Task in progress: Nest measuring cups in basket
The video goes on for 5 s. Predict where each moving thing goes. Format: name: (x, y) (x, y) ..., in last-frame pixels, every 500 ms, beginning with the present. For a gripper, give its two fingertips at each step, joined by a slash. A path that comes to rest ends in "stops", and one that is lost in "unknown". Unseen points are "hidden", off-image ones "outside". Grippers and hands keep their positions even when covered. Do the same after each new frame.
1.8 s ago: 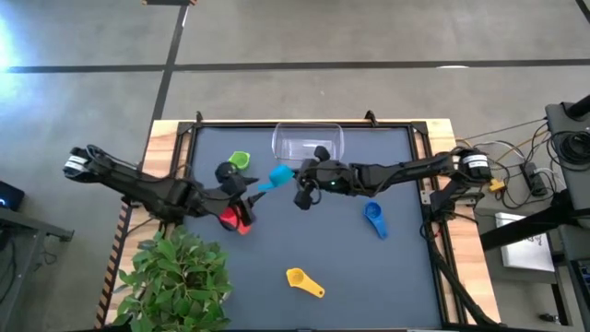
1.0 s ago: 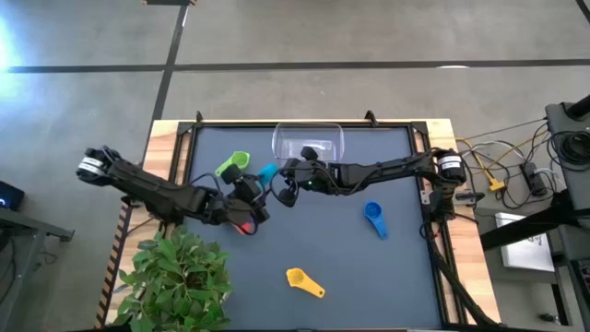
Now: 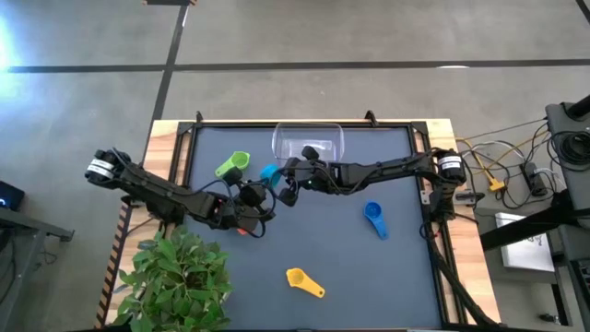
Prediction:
teal measuring cup: (268, 176) (269, 177) (257, 185) (245, 192) (236, 202) (230, 212) (227, 215) stops
robot's left gripper: (268, 177)/(268, 177) (268, 177)/(268, 177) (263, 178)/(263, 178) (242, 181)/(242, 181) (228, 194)/(228, 194) (225, 202)/(225, 202) (219, 206)/(220, 206) (219, 192)/(222, 195) (225, 186)/(228, 189) (227, 181)/(227, 181) (224, 162)/(230, 168)
robot's right gripper: (279, 174)/(279, 174) (280, 174)/(280, 174) (283, 179)/(286, 171) (294, 179)/(298, 168) (304, 179)/(308, 168) (306, 180)/(310, 169) (305, 180)/(309, 169) (313, 184)/(316, 172) (351, 187)/(357, 178) (350, 187)/(355, 178) (347, 185)/(352, 176)

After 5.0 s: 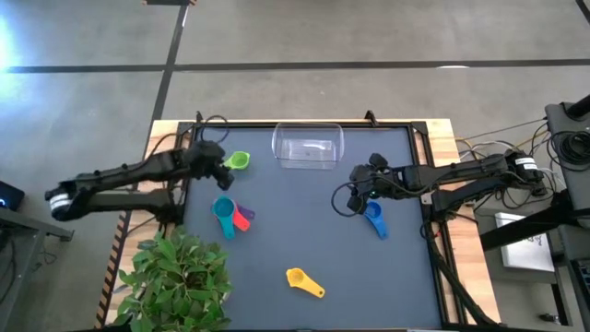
green measuring cup: (234, 163) (234, 163) (234, 163) (236, 163) (240, 161) (242, 161) (241, 164) (231, 180) (222, 195) (226, 207) (230, 211)
robot's left gripper: (224, 162)/(230, 168) (221, 157)/(231, 163) (209, 147)/(219, 152) (218, 167)/(227, 171) (233, 150)/(242, 155) (231, 149)/(238, 155) (233, 157)/(237, 160) (230, 157)/(230, 157) (213, 182)/(213, 182) (221, 197)/(221, 197) (222, 197)/(222, 202)

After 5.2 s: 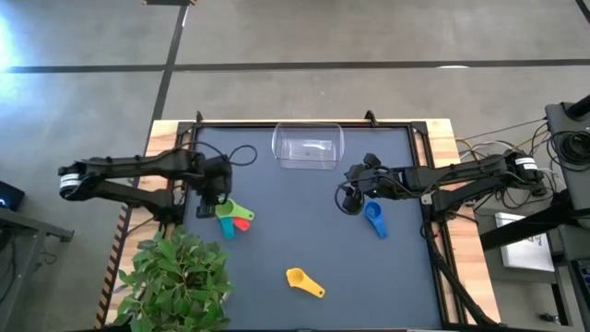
teal measuring cup: (224, 213) (224, 213) (224, 213) (227, 214) (253, 204) (275, 201) (289, 202) stops
green measuring cup: (231, 210) (231, 210) (231, 210) (233, 208) (258, 198) (280, 195) (293, 196) stops
red measuring cup: (232, 215) (232, 215) (232, 215) (233, 214) (258, 204) (279, 201) (293, 201) stops
robot's left gripper: (219, 196)/(219, 203) (216, 206)/(215, 214) (222, 214)/(220, 222) (226, 214)/(224, 222) (250, 208)/(250, 211) (270, 203)/(269, 206) (289, 202)/(288, 210) (277, 192)/(277, 207) (262, 182)/(264, 195) (240, 178)/(242, 188) (235, 181)/(237, 190)
robot's right gripper: (339, 186)/(343, 176) (331, 187)/(335, 176) (331, 187)/(335, 176) (331, 187)/(335, 177) (331, 187)/(335, 177) (331, 187)/(335, 177) (332, 187)/(335, 176) (332, 187)/(336, 177) (323, 192)/(328, 177) (322, 194)/(327, 176) (315, 203)/(320, 186)

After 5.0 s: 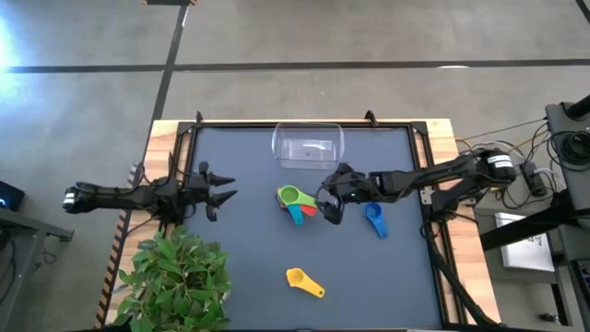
green measuring cup: (295, 196) (295, 196) (295, 195) (295, 194) (292, 196) (287, 196) (287, 196) (287, 196) (286, 197) stops
purple measuring cup: (294, 200) (294, 200) (294, 199) (293, 199) (290, 199) (286, 199) (286, 199) (285, 199) (284, 200) stops
robot's left gripper: (235, 181)/(237, 190) (235, 181)/(237, 190) (235, 181)/(237, 191) (236, 182)/(238, 192) (238, 187)/(240, 196) (245, 190)/(246, 196) (268, 192)/(269, 198) (289, 199)/(290, 204) (290, 205)/(290, 209) (287, 205)/(287, 209) (276, 192)/(277, 197)
robot's right gripper: (315, 203)/(320, 186) (296, 209)/(301, 190) (288, 212)/(293, 193) (300, 205)/(305, 186) (303, 212)/(304, 192) (302, 208)/(303, 189) (301, 207)/(302, 188) (301, 207)/(301, 187) (299, 206)/(296, 186) (297, 203)/(294, 183) (308, 203)/(304, 185)

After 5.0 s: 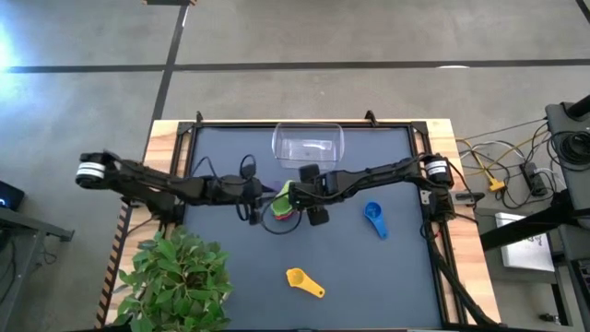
purple measuring cup: (280, 203) (280, 204) (280, 205) (281, 204) (282, 204) (283, 203) (284, 203) (286, 205) (288, 206) (289, 208) (289, 211)
robot's left gripper: (276, 192)/(277, 197) (264, 189)/(265, 193) (270, 189)/(272, 192) (279, 186)/(281, 190) (281, 185)/(283, 189) (279, 186)/(281, 190) (277, 182)/(278, 185) (287, 181)/(288, 185) (299, 190)/(299, 194) (290, 190)/(291, 194) (269, 181)/(269, 186)
robot's right gripper: (308, 203)/(304, 185) (308, 205)/(308, 203) (304, 191)/(304, 191) (298, 192)/(298, 191) (303, 193)/(303, 193) (306, 211)/(305, 211) (306, 208)/(305, 207) (312, 208)/(312, 208) (313, 204)/(312, 203) (315, 206)/(314, 204) (303, 208)/(300, 195)

